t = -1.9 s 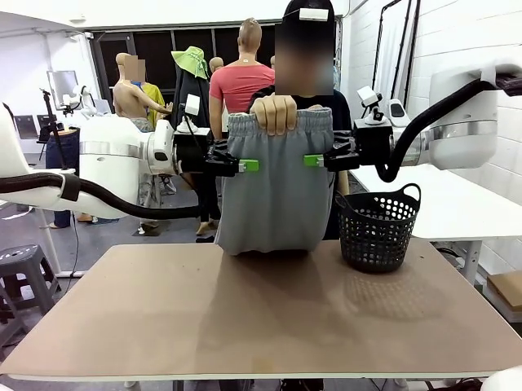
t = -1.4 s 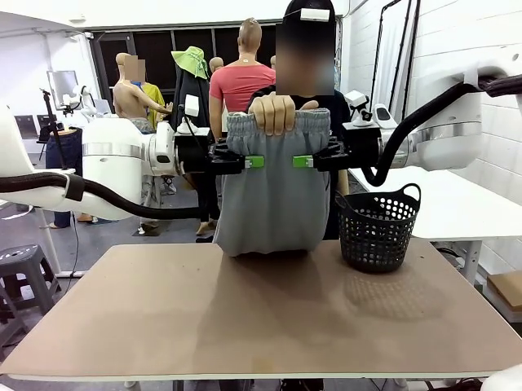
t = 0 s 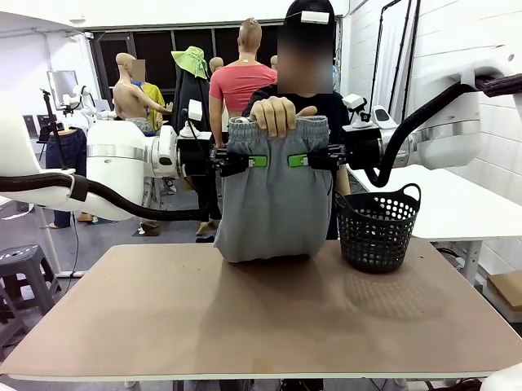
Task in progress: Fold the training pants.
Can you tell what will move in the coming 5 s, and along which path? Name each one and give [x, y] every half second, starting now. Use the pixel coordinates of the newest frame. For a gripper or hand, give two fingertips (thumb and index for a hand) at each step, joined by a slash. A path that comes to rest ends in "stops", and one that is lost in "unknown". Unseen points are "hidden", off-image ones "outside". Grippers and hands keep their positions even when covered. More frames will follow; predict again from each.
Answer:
hand on the left: [316, 109]/[292, 129] [289, 107]/[276, 95] outside outside outside outside outside outside outside outside outside

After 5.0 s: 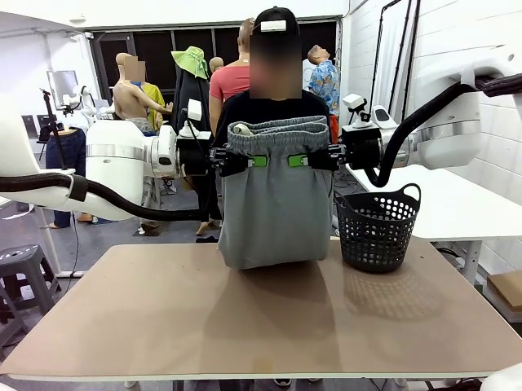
grey training pants: [276, 195] [276, 195] [276, 196] [276, 194] [277, 199] [277, 202] [277, 204] [277, 208] [277, 213] stops
hand on the left: outside outside outside outside outside outside [255, 124]/[258, 123] [251, 120]/[252, 122] [243, 113]/[242, 121] [247, 112]/[250, 102] [267, 118]/[272, 119]
hand on the right: outside outside outside outside outside [323, 143]/[325, 148] [320, 130]/[322, 134] [315, 118]/[317, 123] [308, 111]/[311, 116] [302, 118]/[305, 130] [300, 118]/[301, 130]

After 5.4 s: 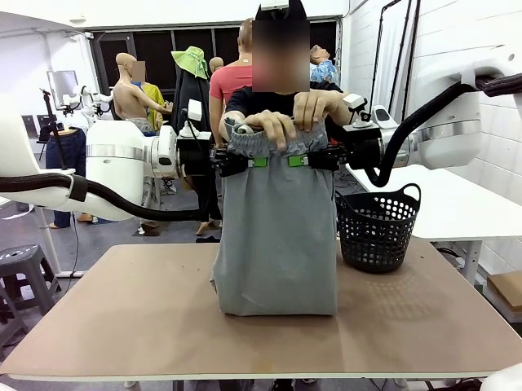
hand on the left: [285, 125]/[294, 140] [285, 125]/[285, 142] [285, 124]/[283, 141] [285, 123]/[283, 141] [285, 123]/[282, 140] [285, 123]/[282, 140] [284, 124]/[282, 142] stops
hand on the right: [299, 116]/[299, 127] [303, 111]/[300, 112] [331, 134]/[330, 145] outside outside outside outside outside outside outside outside
robot's left gripper: [267, 161]/[267, 160] [267, 161]/[267, 160] [267, 160]/[267, 159] [267, 160]/[267, 159] [267, 160]/[267, 159] [267, 160]/[267, 159] [267, 162]/[267, 159] [264, 168]/[264, 158] [258, 171]/[258, 155] [252, 171]/[251, 156] [240, 178]/[239, 163]
robot's right gripper: [288, 161]/[289, 161] [288, 161]/[289, 161] [288, 161]/[288, 161] [288, 161]/[288, 161] [288, 161]/[288, 161] [288, 161]/[288, 161] [288, 161]/[288, 162] [291, 158]/[293, 164] [295, 157]/[297, 164] [298, 158]/[300, 166] [311, 164]/[312, 172]

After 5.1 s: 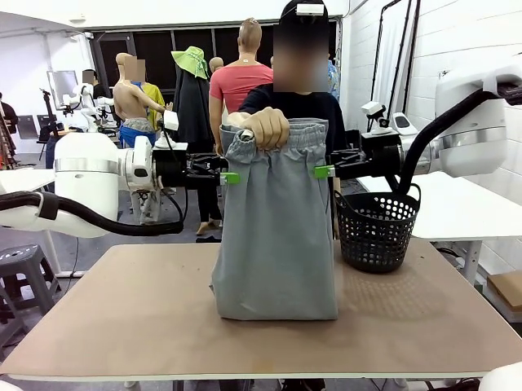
robot's left gripper: [240, 178]/[238, 163] [235, 178]/[231, 162] [231, 177]/[226, 162] [232, 178]/[228, 162] [233, 189]/[235, 172] [235, 187]/[238, 170] [242, 185]/[244, 169] [245, 182]/[248, 168] [255, 183]/[257, 171] [266, 178]/[264, 167] [271, 174]/[267, 165]
robot's right gripper: [313, 164]/[314, 173] [319, 166]/[320, 174] [318, 170]/[319, 178] [314, 172]/[317, 180] [310, 173]/[317, 178] [303, 174]/[311, 181] [296, 179]/[304, 185] [293, 174]/[300, 180] [290, 175]/[293, 182] [286, 174]/[288, 182] [291, 163]/[292, 169]

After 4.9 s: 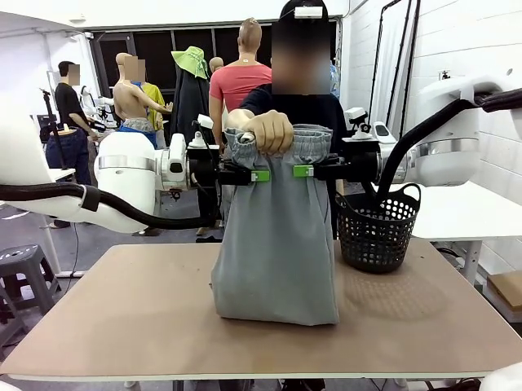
hand on the left: [288, 134]/[285, 151] [288, 131]/[285, 148] [290, 130]/[286, 146] [291, 132]/[287, 149] [302, 126]/[298, 124] [313, 124]/[314, 113] [318, 127]/[328, 125] outside outside outside outside
robot's left gripper: [270, 176]/[266, 167] [273, 167]/[271, 162] stops

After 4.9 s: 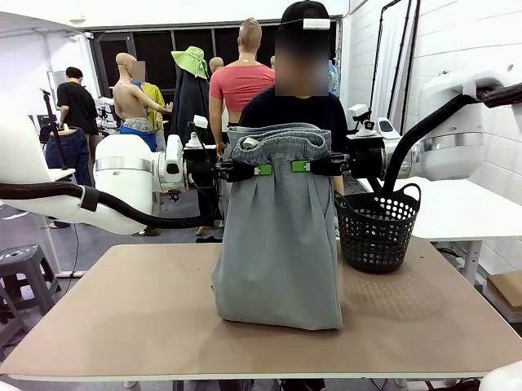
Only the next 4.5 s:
grey training pants: [278, 229] [278, 229] [271, 227] [269, 223] [269, 222] [267, 202] [263, 171] [264, 173] [262, 177] [258, 186]
black perforated basket: [377, 231] [377, 231] [378, 230] [380, 198] [398, 175] [413, 181] [417, 183] stops
hand on the left: outside outside [340, 192]/[343, 210] [353, 171]/[361, 187] [397, 161]/[407, 167] [425, 160]/[430, 170] [431, 164]/[436, 175] [402, 190]/[404, 201] [352, 230]/[350, 240] [344, 239]/[341, 249]
hand on the right: outside [398, 194]/[411, 191] [399, 198]/[414, 196] [387, 177]/[398, 172] outside [395, 155]/[400, 153] [399, 157]/[404, 156] [400, 157]/[405, 156] outside outside
robot's left gripper: [272, 169]/[272, 168] [272, 169]/[272, 168] [263, 167]/[263, 166] [262, 160]/[261, 159] [262, 162]/[262, 161] [260, 143]/[260, 142] [257, 115]/[257, 115] [258, 115]/[257, 115] [256, 118]/[255, 117] [254, 132]/[253, 132]
robot's right gripper: [291, 166]/[291, 167] [291, 166]/[291, 167] [283, 164]/[283, 165] [280, 157]/[280, 158] [281, 158]/[281, 159] [276, 139]/[276, 140] [271, 112]/[271, 114] [271, 112]/[271, 113] [268, 117]/[268, 119] [266, 136]/[266, 137]

